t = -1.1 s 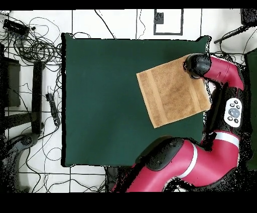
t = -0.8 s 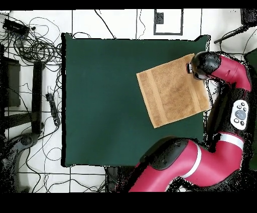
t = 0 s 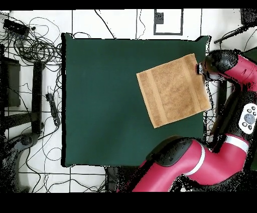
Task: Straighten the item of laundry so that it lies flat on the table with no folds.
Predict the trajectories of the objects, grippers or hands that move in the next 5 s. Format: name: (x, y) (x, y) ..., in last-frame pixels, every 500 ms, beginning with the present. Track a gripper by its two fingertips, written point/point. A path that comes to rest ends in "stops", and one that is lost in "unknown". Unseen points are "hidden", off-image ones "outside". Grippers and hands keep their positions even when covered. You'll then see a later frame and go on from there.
gripper: (199, 72)/(207, 71) (202, 69)/(210, 68) (206, 66)/(214, 65) (207, 65)/(215, 65) (204, 66)/(212, 66) (202, 67)/(210, 67) (204, 66)/(212, 66) (208, 67)/(215, 68) (219, 78)/(226, 79) (221, 82)/(229, 83) (216, 79)/(223, 80)

